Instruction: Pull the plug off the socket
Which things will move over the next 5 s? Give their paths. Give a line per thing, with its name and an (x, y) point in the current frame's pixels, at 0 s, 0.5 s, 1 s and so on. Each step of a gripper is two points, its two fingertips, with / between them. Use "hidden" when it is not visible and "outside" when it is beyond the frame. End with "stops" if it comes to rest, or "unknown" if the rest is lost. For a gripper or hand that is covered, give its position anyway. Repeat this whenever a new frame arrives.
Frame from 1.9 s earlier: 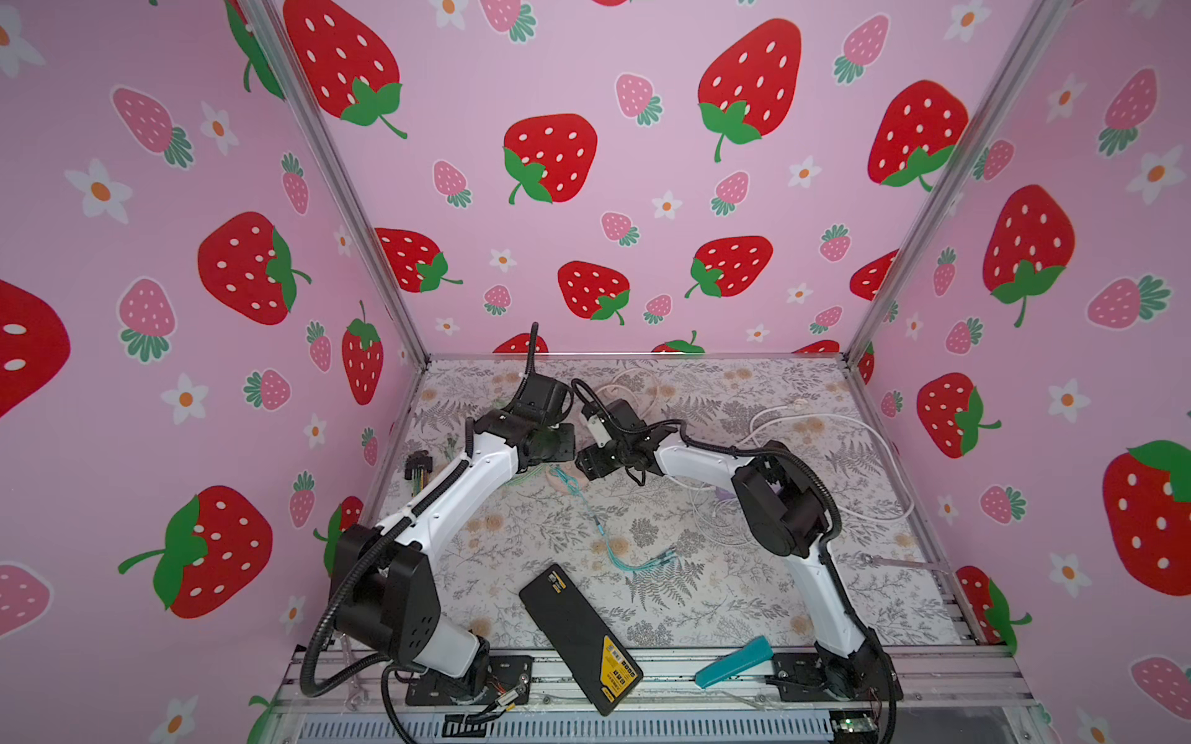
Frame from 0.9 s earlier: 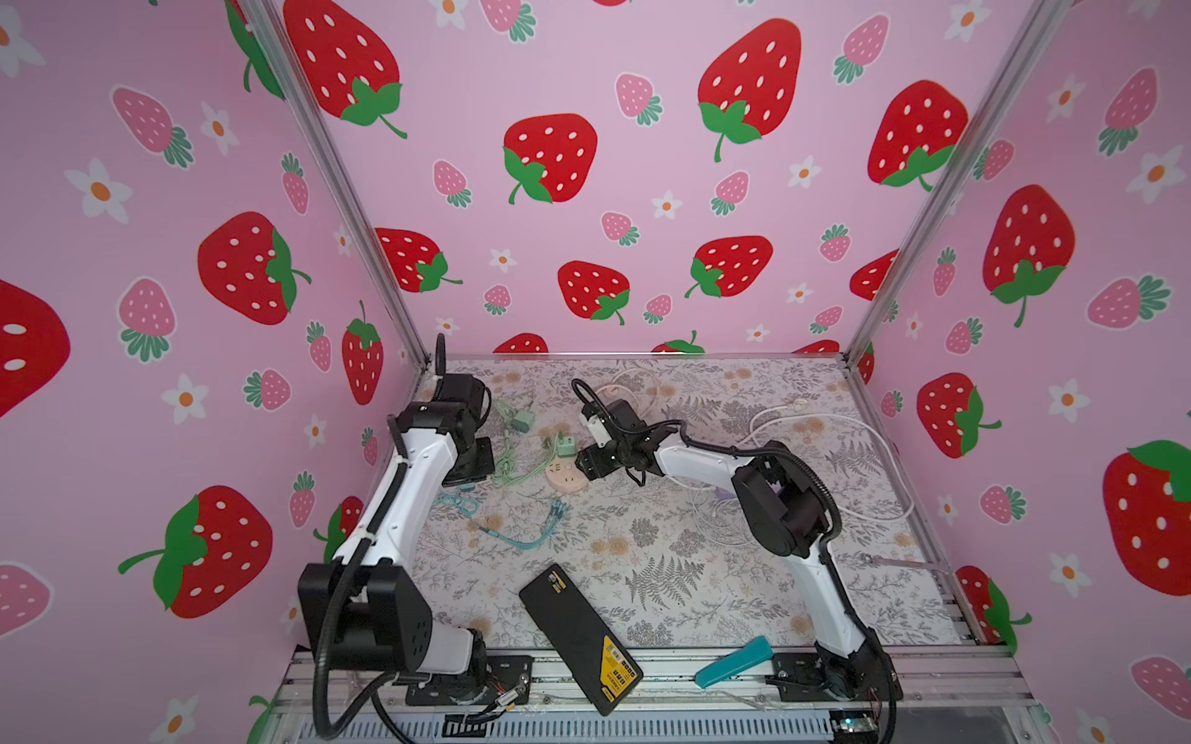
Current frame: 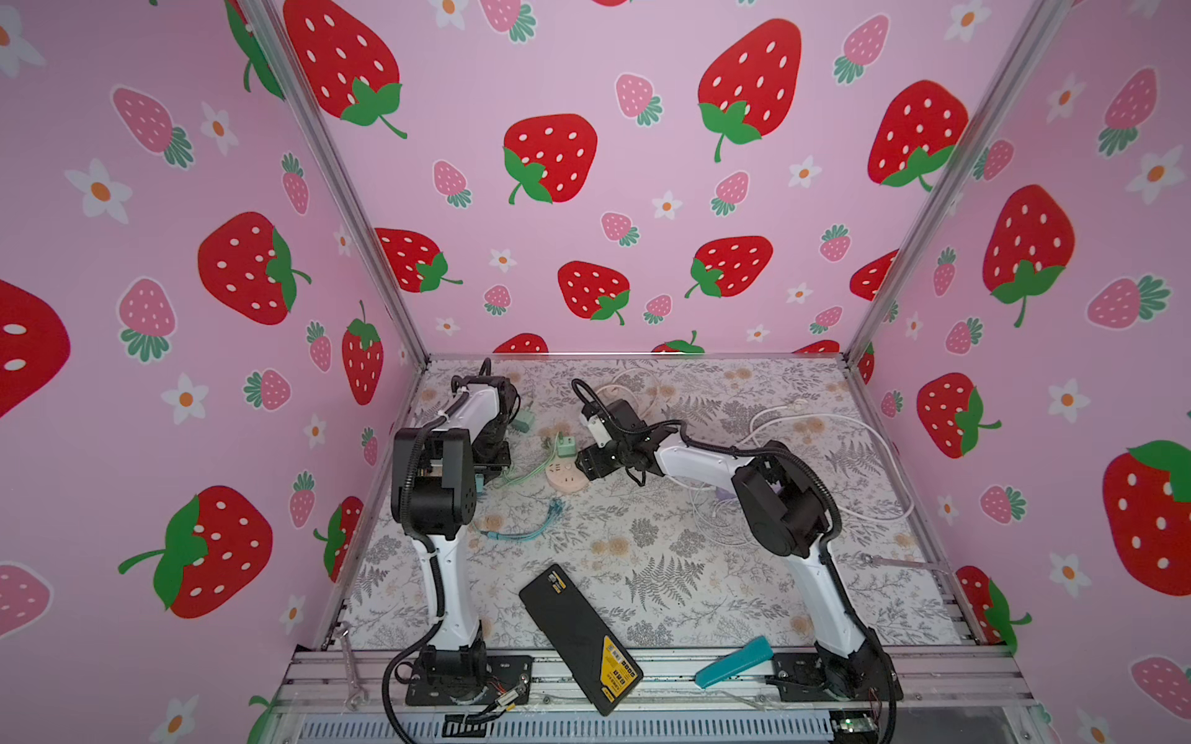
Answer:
light green plug: (564, 445) (564, 445) (564, 445) (564, 445) (564, 445) (570, 449) (577, 456) hidden hidden hidden (583, 461)
round pink socket: (568, 474) (568, 474) (568, 474) (568, 474) (568, 474) (572, 476) (581, 479) (583, 480) (584, 480) (586, 480) (595, 480)
robot's left gripper: (472, 485)/(483, 485) (473, 482)/(492, 482) (471, 463)/(496, 461) (483, 417)/(512, 413) (531, 431)/(557, 430) (536, 432)/(561, 433) (548, 434)/(573, 441) (572, 438)/(593, 454) (576, 443)/(594, 460) (576, 451)/(587, 461) (581, 454)/(590, 461)
robot's right gripper: (581, 466)/(605, 455) (581, 466)/(605, 455) (581, 466)/(605, 455) (581, 466)/(605, 455) (582, 466)/(606, 454) (584, 465)/(610, 451) (619, 479)/(647, 465) (635, 474)/(663, 461) stops

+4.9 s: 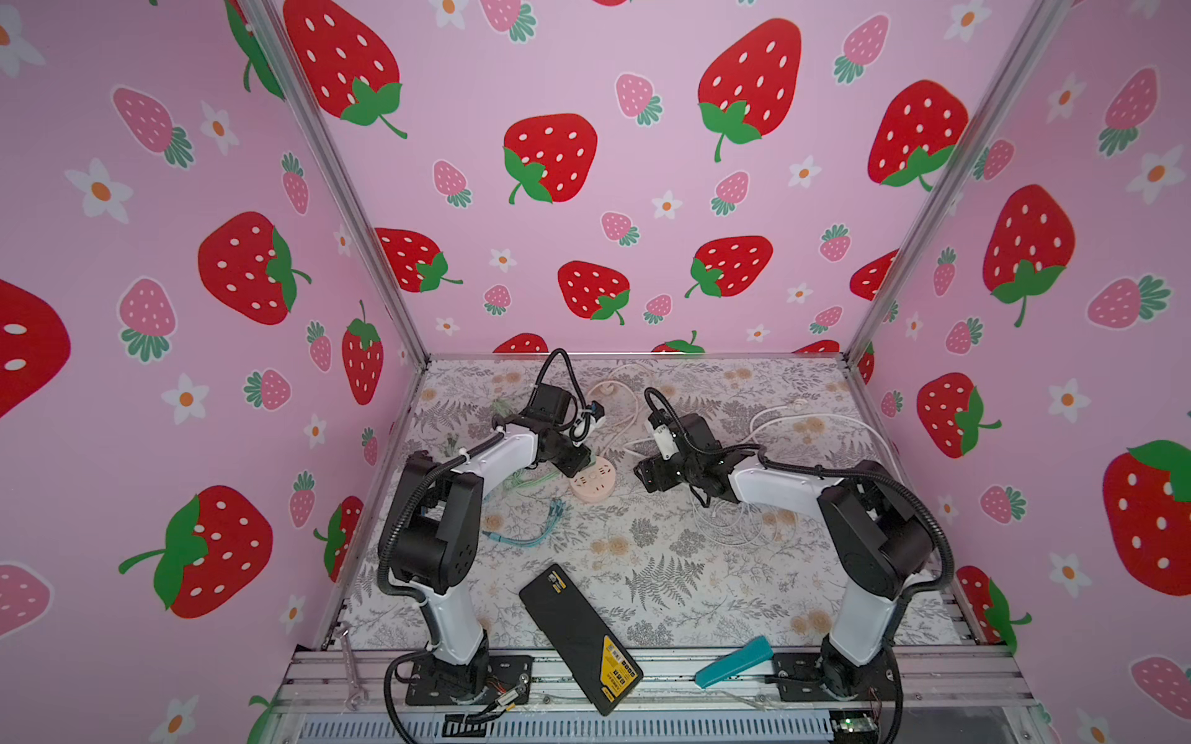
robot's left gripper: (580, 453)/(588, 461) (584, 459)/(593, 465) (568, 474)/(579, 477) (568, 482)/(582, 483) (565, 482)/(589, 484) (569, 477)/(584, 480) stops
robot's right gripper: (635, 470)/(663, 458) (635, 470)/(663, 459) (633, 470)/(660, 460) (615, 489)/(641, 476) (604, 489)/(630, 475) (602, 488)/(628, 474) (598, 485)/(623, 472) stops

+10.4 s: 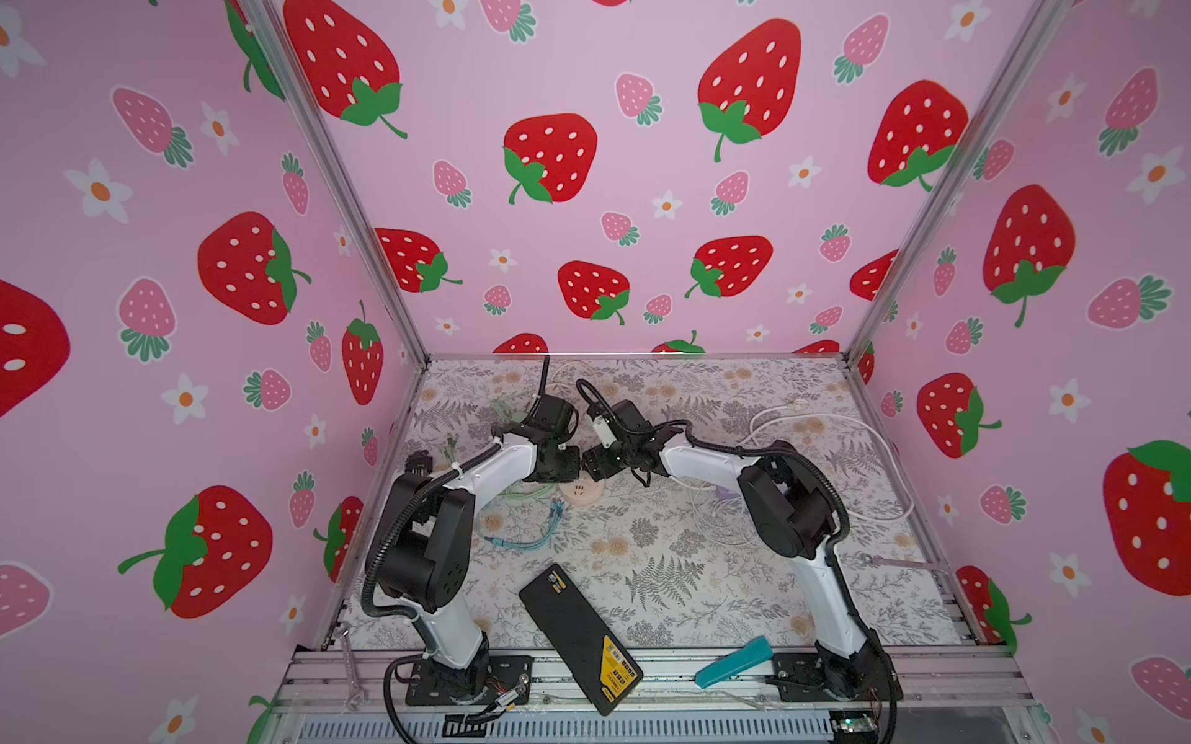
light green plug: hidden hidden hidden hidden hidden hidden (579, 454) hidden (556, 422) (560, 430) (562, 433)
round pink socket: (583, 485) (581, 484) (579, 484) (578, 483) (577, 482) (577, 482) (577, 481) (581, 482) (599, 492) stops
robot's left gripper: (559, 471)/(569, 470) (557, 469)/(567, 469) (556, 469)/(567, 470) (556, 469)/(566, 470) (554, 470)/(565, 470) (561, 457)/(571, 458) (554, 452)/(565, 453) (537, 432)/(547, 430) (562, 415)/(571, 413) (561, 425)/(568, 422) (553, 438)/(566, 430)
robot's right gripper: (587, 468)/(613, 456) (587, 467)/(612, 455) (584, 468)/(609, 455) (583, 468)/(608, 455) (583, 467)/(608, 455) (584, 468)/(609, 456) (583, 468)/(609, 455) (582, 464)/(608, 451) (605, 477)/(631, 463) (616, 481)/(643, 467) (616, 480)/(642, 467)

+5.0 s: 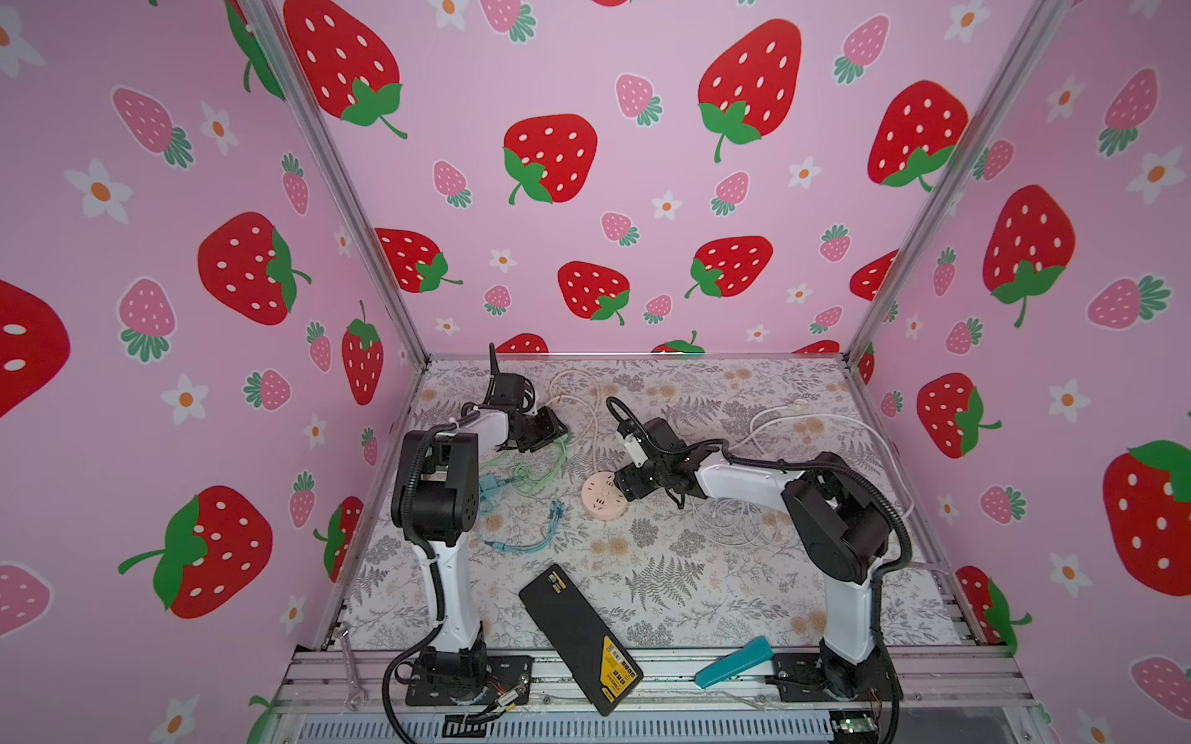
purple power strip with white plugs: hidden hidden (754, 482) (754, 482) (754, 482) (754, 482) (754, 482) (751, 482) (745, 482) (727, 485) (706, 489)
robot's left gripper: (554, 437)/(566, 429) (529, 427)/(548, 419) (521, 399)/(544, 396) (622, 416)/(643, 424) (702, 456)/(718, 475) (716, 472)/(729, 491) (703, 468)/(717, 486) (694, 471)/(707, 486) (669, 477)/(682, 489) (668, 469)/(680, 480) (657, 459)/(670, 472)
robot's right gripper: (616, 481)/(642, 467) (619, 478)/(645, 464) (637, 431)/(667, 420) (731, 411)/(766, 413) (788, 445)/(822, 459) (792, 456)/(825, 472) (789, 456)/(821, 472) (781, 461)/(811, 477) (765, 472)/(792, 486) (736, 473)/(759, 481) (719, 477)/(742, 483)

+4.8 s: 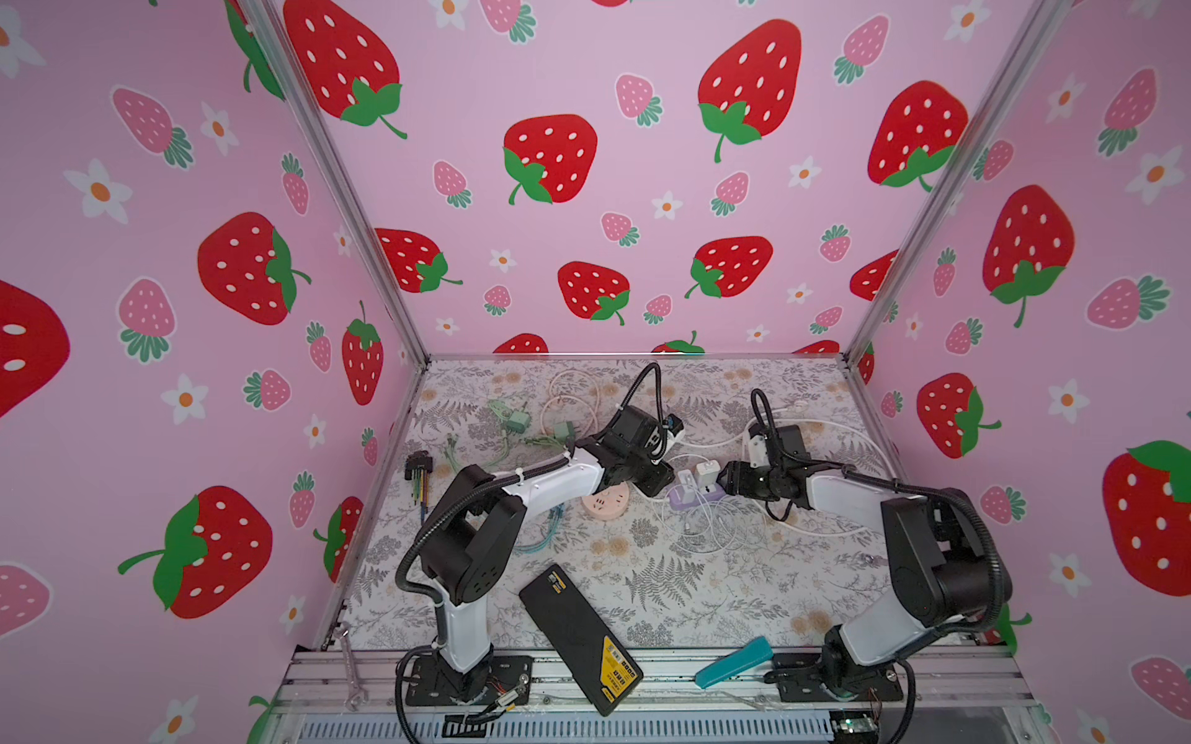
robot's left gripper: (660, 465)/(673, 477) (659, 468)/(672, 482) (676, 485)/(687, 500) (679, 479)/(691, 497) stops

